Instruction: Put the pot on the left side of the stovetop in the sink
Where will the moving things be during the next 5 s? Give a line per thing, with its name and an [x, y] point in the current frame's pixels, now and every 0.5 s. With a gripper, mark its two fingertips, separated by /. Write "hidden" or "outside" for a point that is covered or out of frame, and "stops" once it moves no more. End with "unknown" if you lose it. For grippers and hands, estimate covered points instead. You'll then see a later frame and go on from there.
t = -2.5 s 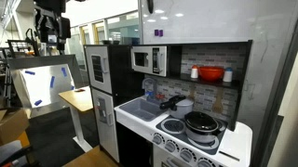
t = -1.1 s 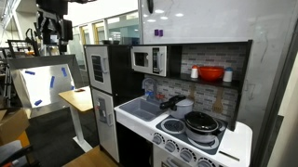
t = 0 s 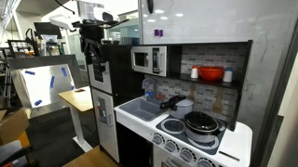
gripper: [103, 71]/[91, 65] [117, 75]/[105, 69] [128, 79]/[116, 73] [129, 78]/[117, 72] [129, 78]/[117, 72] [129, 78]/[117, 72] [129, 78]/[117, 73] [129, 85]/[118, 79] [134, 90]/[123, 83] [144, 91]/[133, 85] [153, 91]/[142, 86]

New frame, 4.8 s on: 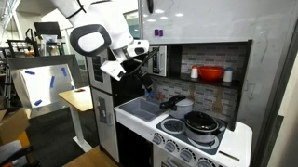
gripper: [150, 90]/[139, 85] [159, 93]/[147, 88] [165, 99]/[153, 93] [167, 105]/[156, 98] [169, 106]/[157, 99] [169, 106]/[157, 99] [169, 106]/[157, 99] [169, 106]/[157, 99] [169, 106]/[157, 99] [169, 106]/[157, 99] [169, 109]/[157, 102]

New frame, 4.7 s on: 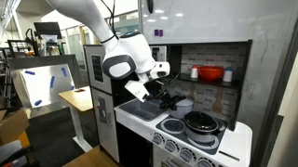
gray pot with long black handle: [179, 107] [179, 107] [179, 107] [179, 107] [179, 107] [179, 107] [179, 107] [178, 107] [175, 108] [171, 110] [167, 110]
gripper: [169, 106]/[157, 99] [170, 110]/[158, 103] [171, 112]/[159, 105] [173, 108]/[161, 102] [172, 107]/[164, 103] [171, 107]/[167, 105] [170, 107]/[166, 105] [167, 109]/[163, 106] [165, 110]/[161, 107] [159, 112]/[156, 109] [153, 114]/[149, 111]

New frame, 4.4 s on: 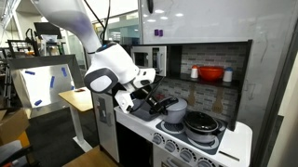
gray pot with long black handle: [172, 109] [168, 110] [164, 110] [160, 110] [157, 107] [151, 101] [142, 93] [141, 90] [143, 96] [146, 99] [145, 98]
gripper: [161, 111]/[157, 109] [154, 113]/[151, 111] [149, 114]/[146, 111] [148, 110]/[145, 107] [147, 106]/[143, 105] [145, 99]/[140, 99] [135, 91]/[130, 91] [137, 88]/[131, 89] [142, 96]/[136, 97] [145, 100]/[139, 100] [145, 100]/[140, 100]

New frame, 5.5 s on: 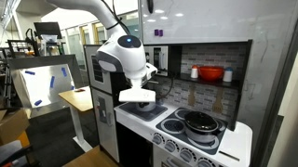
gray pot with long black handle: [145, 102] [146, 105] [145, 108] stops
gripper: [146, 103]/[140, 104] [146, 107]/[141, 107] [145, 109]/[140, 109] [145, 111]/[139, 111] [145, 114]/[139, 114] [145, 114]/[138, 114] [150, 113]/[134, 112] [151, 109]/[135, 108] [148, 108]/[131, 107] [146, 110]/[128, 109] [142, 112]/[125, 109]

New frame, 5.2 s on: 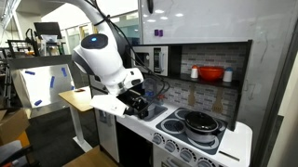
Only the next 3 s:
gripper: [141, 113]/[125, 109] [140, 114]/[127, 107] [139, 114]/[125, 107] [136, 119]/[120, 115] [139, 119]/[121, 118] [142, 117]/[123, 120] [145, 113]/[125, 118]

